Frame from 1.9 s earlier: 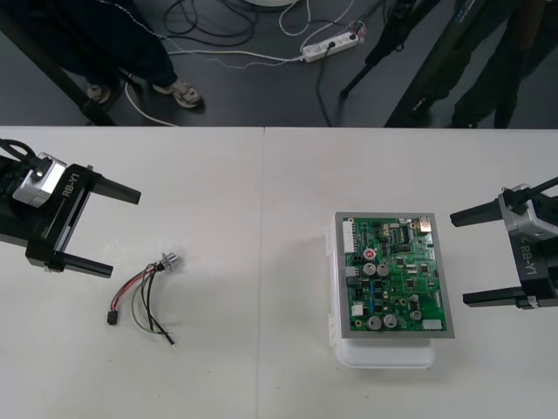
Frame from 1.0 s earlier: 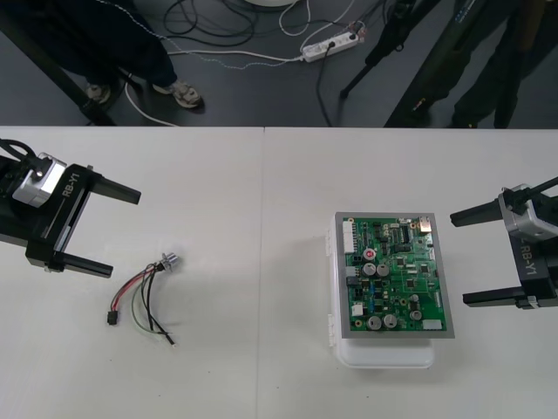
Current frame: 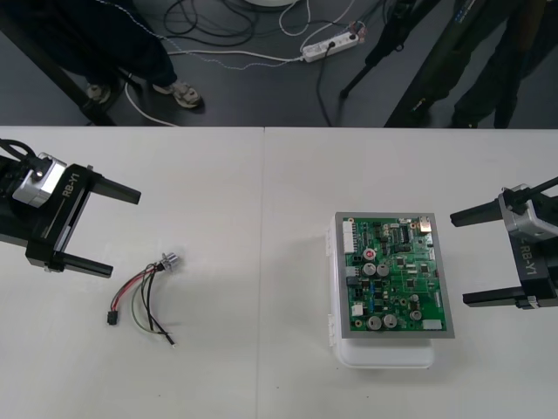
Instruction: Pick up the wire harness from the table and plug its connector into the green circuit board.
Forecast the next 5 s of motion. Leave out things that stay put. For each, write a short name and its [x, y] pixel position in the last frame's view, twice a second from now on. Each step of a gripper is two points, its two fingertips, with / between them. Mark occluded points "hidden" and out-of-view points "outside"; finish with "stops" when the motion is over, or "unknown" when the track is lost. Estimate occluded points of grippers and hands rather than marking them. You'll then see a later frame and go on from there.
robot's left gripper: [107, 272]/[134, 207] [107, 273]/[134, 208] [107, 283]/[135, 219] [102, 286]/[131, 223] [94, 274]/[128, 215] [86, 252]/[124, 205] [104, 259]/[151, 227] [110, 254]/[158, 246] [111, 236]/[155, 243] [122, 228]/[162, 246] [137, 223]/[169, 250]
robot's right gripper: [463, 292]/[452, 222] [460, 299]/[449, 231] [460, 300]/[449, 232] [453, 306]/[437, 234] [428, 296]/[417, 223] [420, 279]/[410, 209] [403, 264]/[395, 191] [384, 261]/[382, 181] [381, 264]/[381, 186] [383, 257]/[381, 181] [395, 241]/[391, 167]

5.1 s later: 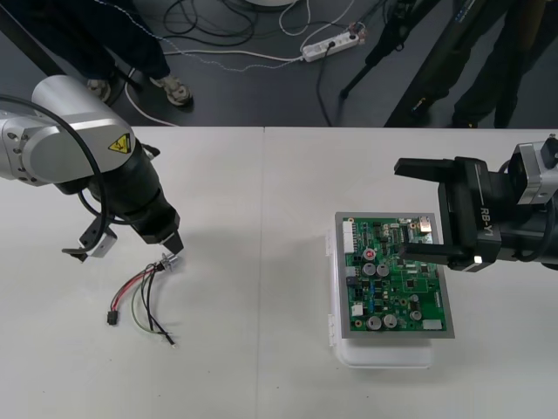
robot's left gripper: [142, 223]/[170, 253] [149, 236]/[174, 268] [151, 244]/[176, 275] [153, 250]/[177, 282] [153, 244]/[177, 276] [152, 244]/[176, 276] [149, 249]/[172, 282] [149, 251]/[172, 283] [155, 264]/[163, 276] stops

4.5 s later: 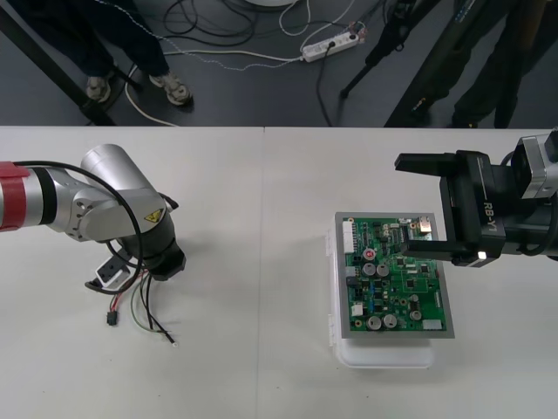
multicolored wire harness: [144, 294] [147, 290] [150, 286] [151, 282] [149, 279] [146, 276] [149, 268] [156, 262] [172, 272] [204, 281] [235, 277]
robot's left gripper: [155, 263]/[163, 275] [157, 263]/[166, 275] [164, 255]/[173, 266] [155, 247]/[167, 254] [146, 240]/[158, 242] [139, 237]/[151, 232] [131, 229]/[142, 214] [124, 264]/[135, 243] [138, 292]/[150, 268] [172, 328]/[186, 303] [200, 339]/[215, 314]

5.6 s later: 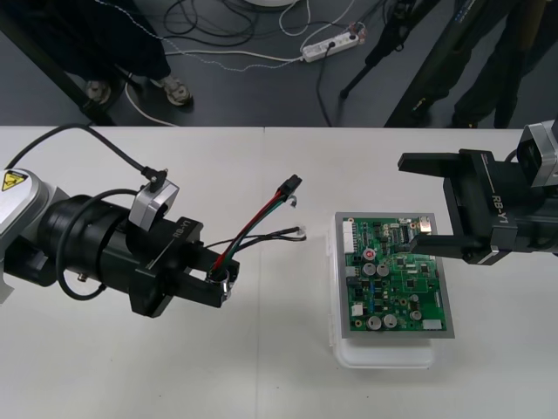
multicolored wire harness: [255, 237] [265, 229] [277, 240] [290, 252] [306, 278] [316, 296] stops
robot's left gripper: [218, 301]/[230, 280] [229, 291]/[240, 279] [235, 288]/[249, 277] [247, 319]/[263, 307] [257, 356]/[275, 342] [260, 374]/[280, 359] stops
robot's right gripper: [411, 235]/[400, 162] [411, 235]/[400, 162] [411, 235]/[400, 162] [418, 234]/[405, 161] [442, 232]/[417, 159] [443, 242]/[411, 169] [433, 263]/[392, 189] [419, 288]/[366, 212] [405, 304]/[341, 224] [407, 295]/[339, 213] [395, 274]/[350, 220]

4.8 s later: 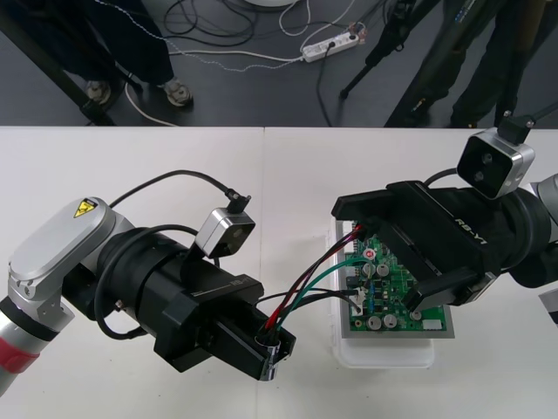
multicolored wire harness: [316, 296] [318, 300] [319, 299] [320, 297] [322, 295] [320, 286] [316, 275] [310, 262] [298, 245] [304, 234] [352, 225]
robot's left gripper: [259, 373]/[279, 358] [258, 373]/[279, 358] [258, 373]/[279, 358] [250, 379]/[286, 354] [236, 388]/[294, 348] [237, 385]/[293, 344] [234, 364]/[286, 323] [226, 336]/[273, 294] [208, 318]/[253, 278] [190, 297]/[234, 256] [182, 281]/[221, 224]
robot's right gripper: [406, 290]/[340, 211] [377, 250]/[367, 238] [375, 247]/[367, 238] [375, 247]/[367, 238] [375, 247]/[367, 238] [378, 243]/[370, 234] [380, 241]/[372, 232] [382, 231]/[375, 222] [370, 219]/[365, 211] [377, 209]/[372, 201] [388, 202]/[383, 194]

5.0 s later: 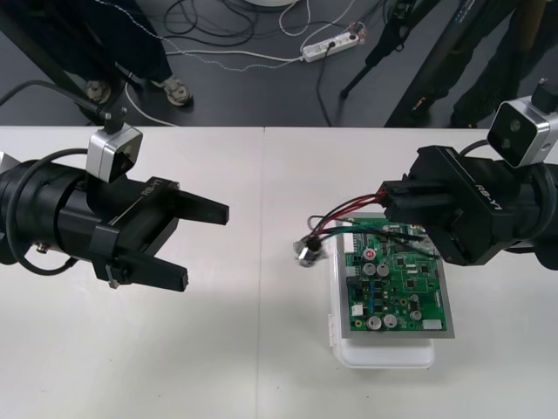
multicolored wire harness: [352, 225] [343, 219] [326, 200] [320, 202] [314, 204] [308, 207] [305, 211] stops
robot's left gripper: [182, 281]/[221, 224] [173, 253]/[210, 196] [173, 238]/[205, 159] [183, 232]/[208, 145] [204, 233]/[228, 149] [222, 223]/[241, 141] [231, 223]/[250, 140] [257, 229]/[278, 144] [290, 228]/[308, 144] [294, 224]/[310, 140] [300, 226]/[316, 141]
robot's right gripper: [388, 202]/[383, 194] [380, 190]/[376, 180] [353, 171]/[352, 161] [354, 172]/[354, 162] [340, 173]/[340, 163] [325, 186]/[326, 176] [322, 191]/[322, 180] stops

